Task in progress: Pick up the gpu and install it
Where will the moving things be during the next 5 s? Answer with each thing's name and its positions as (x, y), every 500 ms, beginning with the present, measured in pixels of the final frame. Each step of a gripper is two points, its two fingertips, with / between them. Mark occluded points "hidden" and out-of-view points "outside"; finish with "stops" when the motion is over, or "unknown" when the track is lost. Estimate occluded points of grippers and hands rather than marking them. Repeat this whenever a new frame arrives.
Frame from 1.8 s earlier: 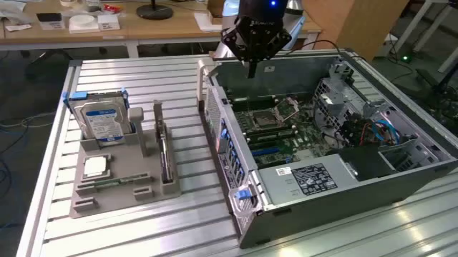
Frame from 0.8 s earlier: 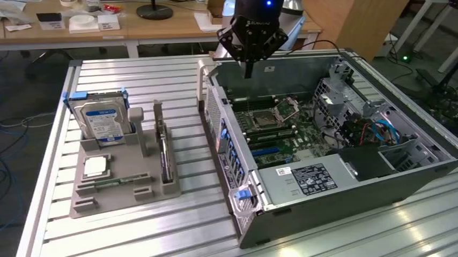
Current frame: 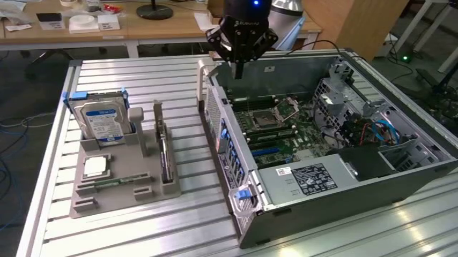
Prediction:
gripper: (236, 78)/(236, 78) (227, 78)/(227, 78) (217, 79)/(217, 79) (208, 80)/(208, 80) (199, 81)/(199, 81) (194, 81)/(193, 81) (187, 82)/(186, 82) (181, 84)/(181, 84) (177, 85)/(177, 85) (175, 85)/(175, 85) (166, 86)/(166, 86)

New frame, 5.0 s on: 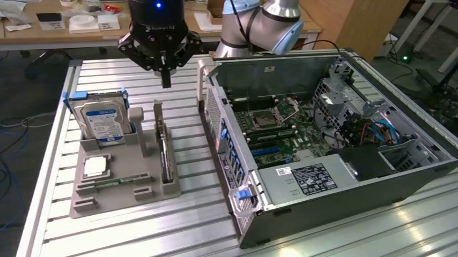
gripper: (166, 86)/(166, 86) (161, 87)/(160, 87) (155, 88)/(154, 88) (154, 88)/(152, 88) (161, 87)/(145, 89) (165, 86)/(140, 89) (170, 85)/(135, 89) (172, 88)/(134, 91) (172, 94)/(134, 97) (172, 100)/(135, 102) (172, 103)/(135, 107)

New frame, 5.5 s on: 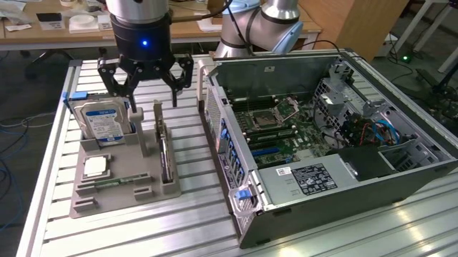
gripper: (172, 106)/(136, 110) (173, 110)/(137, 114) (173, 115)/(137, 120) (174, 119)/(139, 124) (174, 122)/(140, 127) (175, 125)/(141, 130) (175, 128)/(142, 133) (176, 131)/(143, 136) (176, 134)/(144, 139) stops

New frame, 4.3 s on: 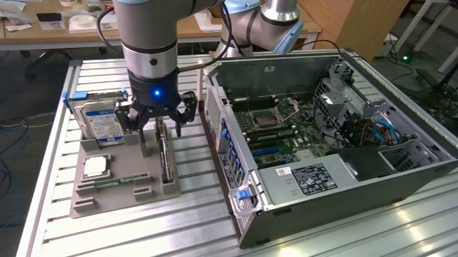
gripper: (176, 135)/(144, 140) (176, 135)/(144, 140) (176, 135)/(144, 140) (176, 135)/(144, 140) (176, 133)/(143, 138) (175, 127)/(142, 132) (175, 120)/(140, 124) (174, 111)/(138, 116) (174, 108)/(138, 113) (173, 109)/(139, 113) (167, 111)/(145, 114)

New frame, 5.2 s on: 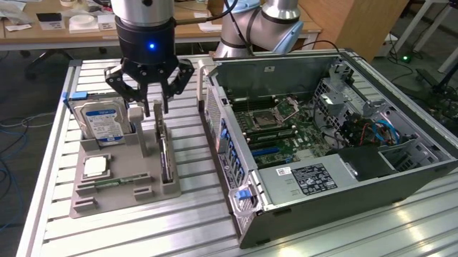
gripper: (165, 111)/(147, 115) (159, 113)/(153, 114) (156, 113)/(156, 113) (156, 113)/(156, 113) (156, 113)/(156, 113) (156, 113)/(156, 113) (162, 113)/(150, 114) (167, 111)/(145, 114) (171, 111)/(140, 115) (172, 114)/(139, 119) (172, 117)/(140, 121)

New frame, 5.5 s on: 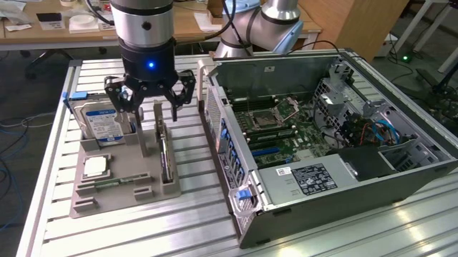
gripper: (172, 120)/(140, 125) (173, 125)/(141, 129) (173, 129)/(142, 133) (174, 132)/(143, 137) (175, 135)/(144, 139) (176, 137)/(145, 142) (176, 140)/(146, 144) (176, 142)/(146, 147) (176, 145)/(147, 150) (176, 148)/(148, 152) (177, 150)/(148, 154)

